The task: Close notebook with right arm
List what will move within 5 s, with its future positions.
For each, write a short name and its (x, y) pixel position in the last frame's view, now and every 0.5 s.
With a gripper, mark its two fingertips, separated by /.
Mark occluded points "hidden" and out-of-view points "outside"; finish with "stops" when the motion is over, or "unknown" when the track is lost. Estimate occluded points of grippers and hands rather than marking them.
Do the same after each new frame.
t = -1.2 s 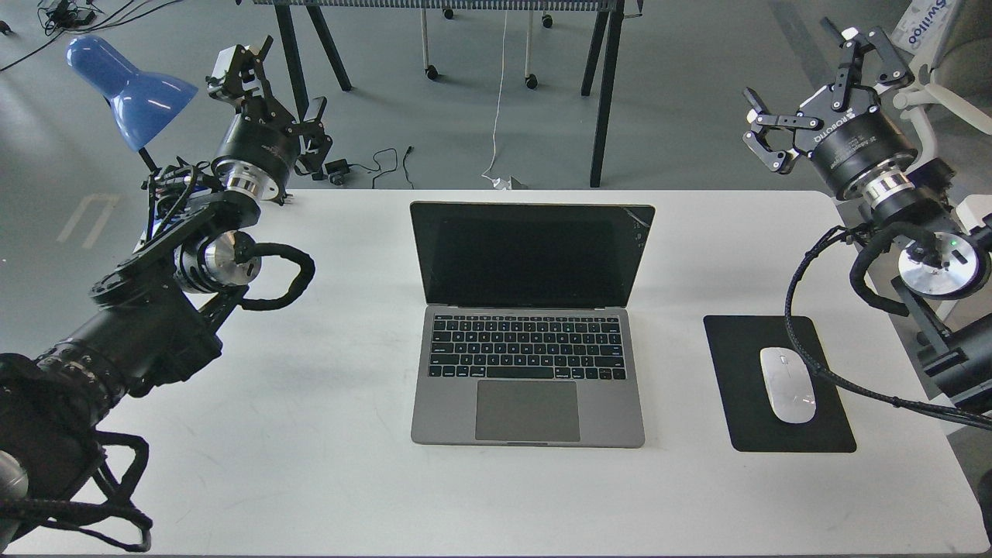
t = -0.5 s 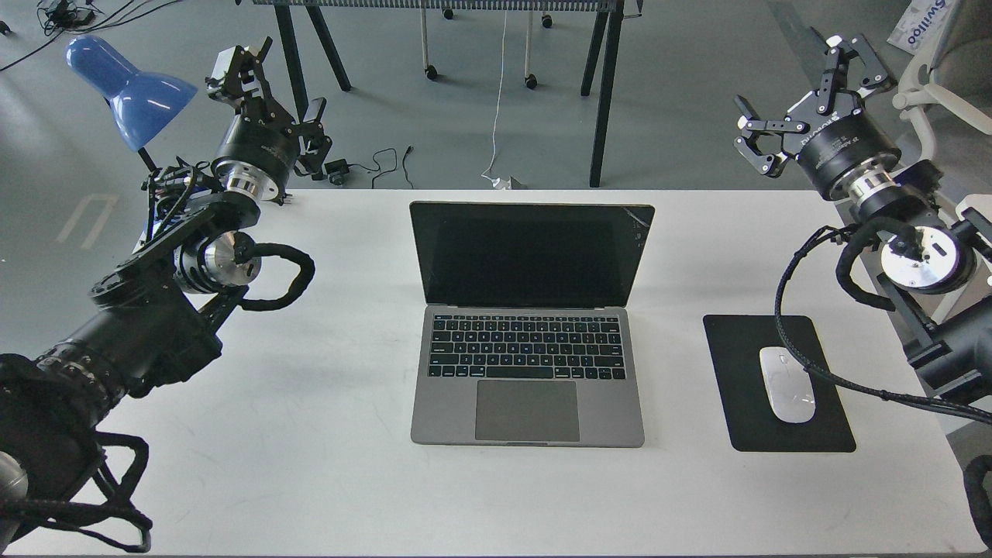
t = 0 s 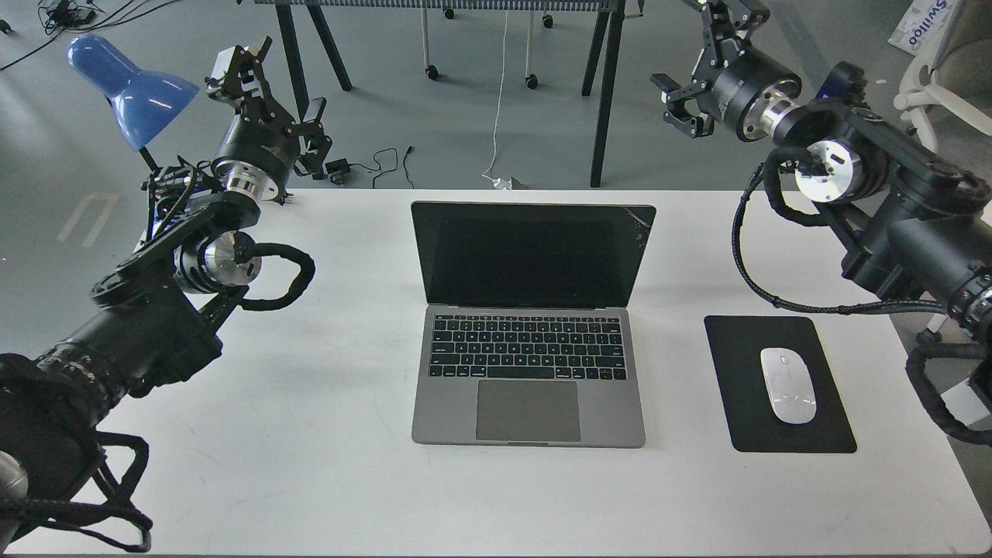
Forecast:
grey laptop: (530, 324) (530, 324) (530, 324) (530, 329) (530, 355) (529, 375) stops
robot's right gripper: outside/(649, 74) (594, 54)/(598, 120) (573, 86)/(584, 149) (575, 123)/(590, 183) (567, 189)/(586, 247) (548, 289)/(571, 343) (572, 329)/(600, 376) (571, 334)/(601, 379) (704, 59)/(695, 126) outside/(728, 35) (796, 7)/(728, 71)

